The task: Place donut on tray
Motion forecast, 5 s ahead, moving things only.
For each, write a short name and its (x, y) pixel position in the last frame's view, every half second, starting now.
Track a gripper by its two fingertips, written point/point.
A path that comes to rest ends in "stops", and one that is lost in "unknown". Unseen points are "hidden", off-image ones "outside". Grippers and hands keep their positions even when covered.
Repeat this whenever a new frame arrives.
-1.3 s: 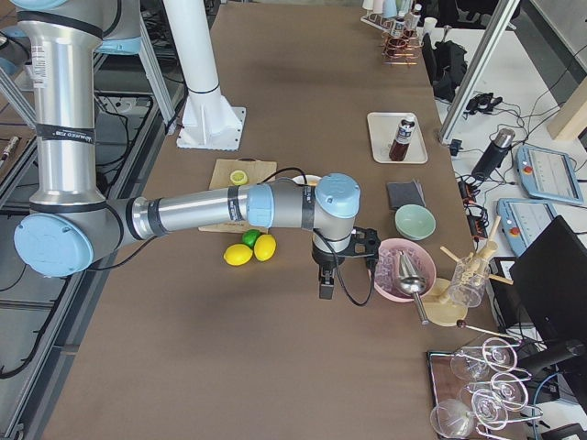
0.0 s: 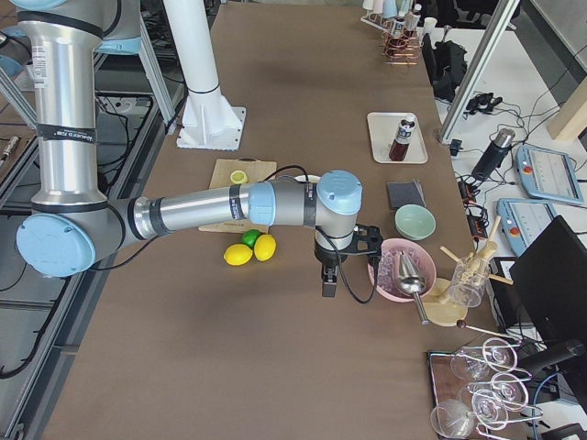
white round plate: (307, 197) (307, 197) (307, 197) (307, 197) (307, 197) (307, 197) (307, 197) (307, 197) (307, 197) (311, 189) (318, 174)
robot's right gripper: (328, 261)/(328, 293) (330, 253)/(330, 284) (328, 243)/(326, 274) (334, 215)/(333, 242) (331, 190)/(332, 213) (319, 191)/(319, 213) (311, 197)/(311, 218) (306, 205)/(308, 226) (307, 208)/(308, 224) (309, 212)/(309, 213) (315, 195)/(315, 195)

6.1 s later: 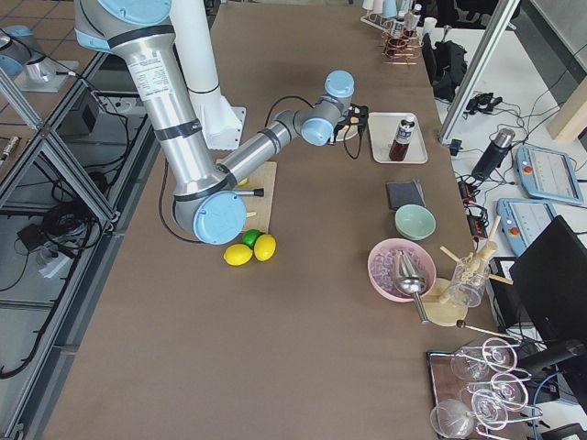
white round plate: (336, 126) (333, 115) (330, 104) (327, 94) (326, 92) (327, 91) (328, 90) (329, 90) (329, 88) stops
robot's left gripper: (345, 13)/(344, 17) (349, 39)/(350, 42) (337, 57)/(340, 59) (323, 72)/(327, 72) (318, 74)/(322, 75) (317, 77)/(319, 78) (316, 80)/(318, 81) stops
robot's right gripper: (331, 134)/(331, 134) (323, 113)/(323, 114) (320, 106)/(319, 106) (320, 108)/(320, 108) (319, 105)/(318, 105) (319, 103)/(319, 103) (321, 102)/(321, 103) (323, 103)/(323, 104) (323, 102)/(323, 102) (325, 95)/(322, 106) (328, 86)/(323, 106)

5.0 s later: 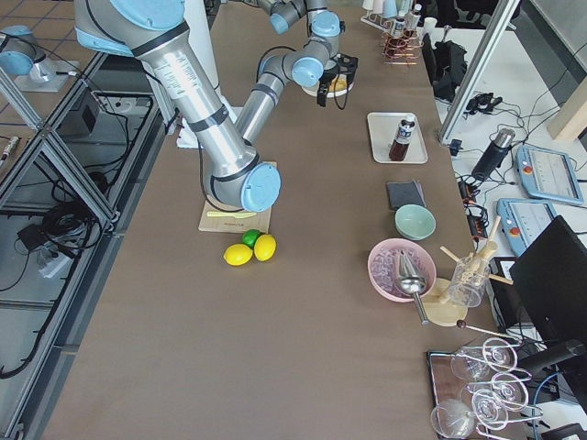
white round plate: (327, 83) (326, 91) (328, 86) (334, 82) (343, 79) (352, 77) (369, 88) (388, 104) (390, 112) (392, 120) (392, 122)
golden twisted donut: (333, 82) (331, 91) (333, 86) (339, 82) (348, 79) (356, 76) (373, 87) (391, 103) (392, 110) (393, 118) (394, 120)
robot's left gripper: (316, 83)/(316, 83) (314, 88)/(314, 88) (318, 80)/(318, 80) (320, 63)/(320, 64) (324, 57)/(324, 57) (336, 65)/(336, 66) (354, 79)/(354, 79) (367, 97)/(368, 97) (367, 108)/(368, 108) (368, 112)/(369, 112) (370, 116)/(370, 116)
robot's right gripper: (328, 86)/(323, 105) (331, 84)/(325, 104) (334, 91)/(328, 110) (338, 101)/(331, 121) (349, 157)/(347, 177) (335, 215)/(338, 237) (323, 249)/(325, 274) (323, 266)/(326, 293) (323, 276)/(328, 305) stops

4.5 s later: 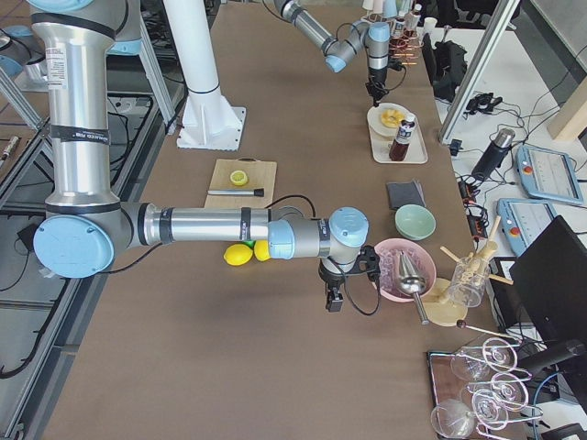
robot's left gripper: (368, 112)/(369, 112) (370, 116)/(370, 116) (371, 117)/(371, 117) (370, 118)/(375, 121) (367, 114)/(378, 121) (362, 102)/(373, 108) (352, 59)/(360, 66) (346, 29)/(349, 39) (334, 3)/(333, 13) outside/(324, 3) outside/(321, 4)
robot's right gripper: (324, 277)/(329, 306) (326, 276)/(330, 306) (327, 275)/(331, 305) (327, 274)/(331, 304) (325, 275)/(329, 305) (325, 277)/(329, 308) (324, 280)/(326, 311) (323, 283)/(325, 314) (325, 288)/(324, 319) (327, 288)/(327, 319) (332, 285)/(333, 317)

